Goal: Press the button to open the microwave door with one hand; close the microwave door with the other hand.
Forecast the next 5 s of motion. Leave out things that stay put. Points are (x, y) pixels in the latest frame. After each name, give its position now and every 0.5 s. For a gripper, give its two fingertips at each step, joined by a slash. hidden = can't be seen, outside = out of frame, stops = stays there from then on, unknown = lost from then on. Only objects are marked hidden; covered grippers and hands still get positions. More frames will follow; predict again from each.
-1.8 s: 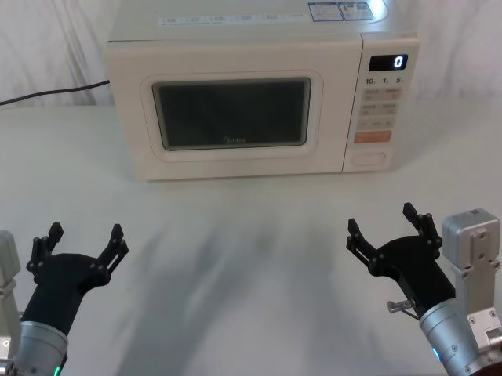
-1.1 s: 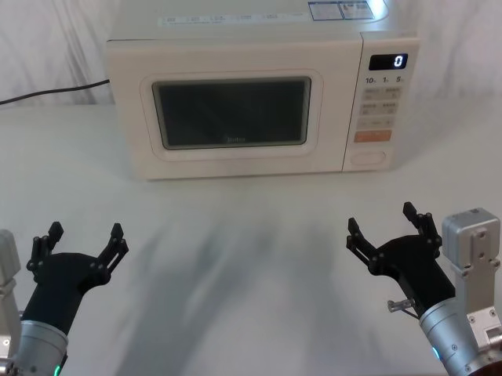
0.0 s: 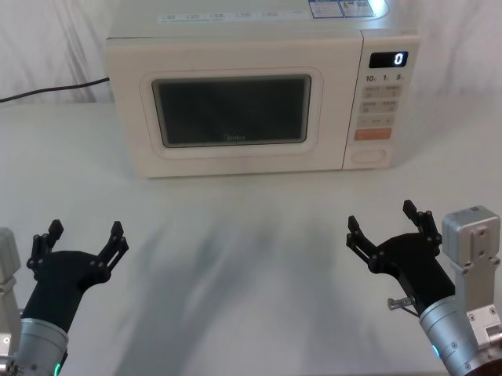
robot's right gripper: (353, 219)/(405, 205) (359, 216)/(398, 206) (371, 214)/(387, 210) (380, 215)/(382, 214) (372, 203)/(374, 203) (370, 187)/(372, 187) (375, 170)/(376, 170) (376, 162)/(377, 162) (379, 160)/(380, 160) (378, 155)/(379, 154) (375, 154)/(377, 154)

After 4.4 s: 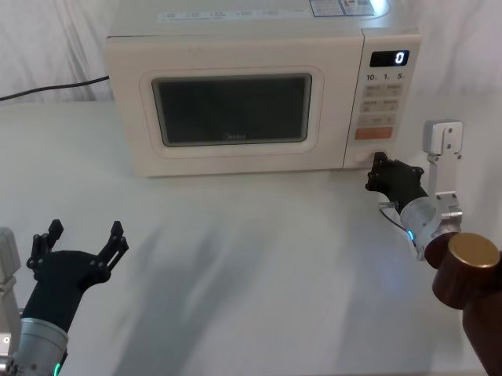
cream microwave door: (235, 110) (235, 110) (234, 110) (229, 132) (207, 160) (185, 177) (179, 179) stops
robot's right gripper: (378, 155)/(379, 155) (376, 154)/(377, 154) (372, 152)/(373, 152) (370, 149)/(371, 149) (369, 153)/(370, 153) (379, 164)/(380, 164) (383, 176)/(384, 176) (386, 189)/(388, 189) (398, 194)/(399, 194) (400, 190)/(402, 190) (398, 191)/(403, 191)

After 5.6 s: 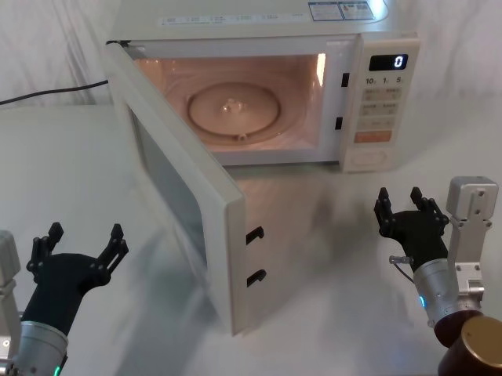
cream microwave door: (179, 179) (179, 179) (179, 179) (179, 179) (179, 179) (179, 179) (195, 171) (216, 155) (230, 137) (235, 122) (236, 116)
robot's left gripper: (65, 229)/(119, 231) (72, 229)/(113, 230) (85, 231)/(98, 231) (90, 227)/(92, 227) (109, 184)/(110, 184) (133, 143)/(134, 143) (170, 130)/(172, 130) (203, 109)/(204, 110) (227, 96)/(229, 96) (248, 88)/(250, 89) (255, 78)/(256, 78)
robot's right gripper: (385, 189)/(413, 189) (375, 189)/(423, 190) stops

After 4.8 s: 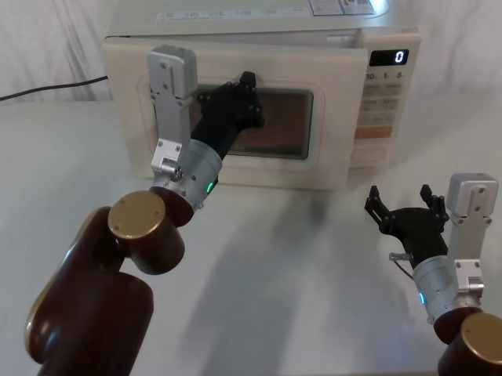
robot's left gripper: (254, 82)/(255, 82) (259, 76)/(261, 76) (256, 70)/(257, 70) (254, 72)/(255, 73) (255, 71)/(256, 72) (253, 87)/(254, 87) (216, 117)/(217, 117) (173, 158)/(174, 158) (133, 185)/(134, 186) (121, 194)/(122, 194) (122, 196)/(124, 196)

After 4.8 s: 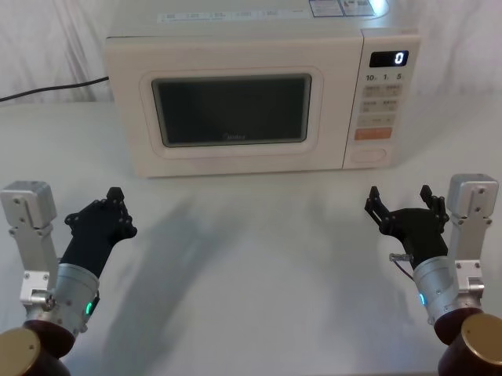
robot's left gripper: (120, 196)/(122, 196) (127, 194)/(128, 194) (126, 194)/(128, 194) (126, 194)/(128, 194) (121, 192)/(134, 193) (110, 191)/(147, 192) (105, 191)/(152, 193) stops

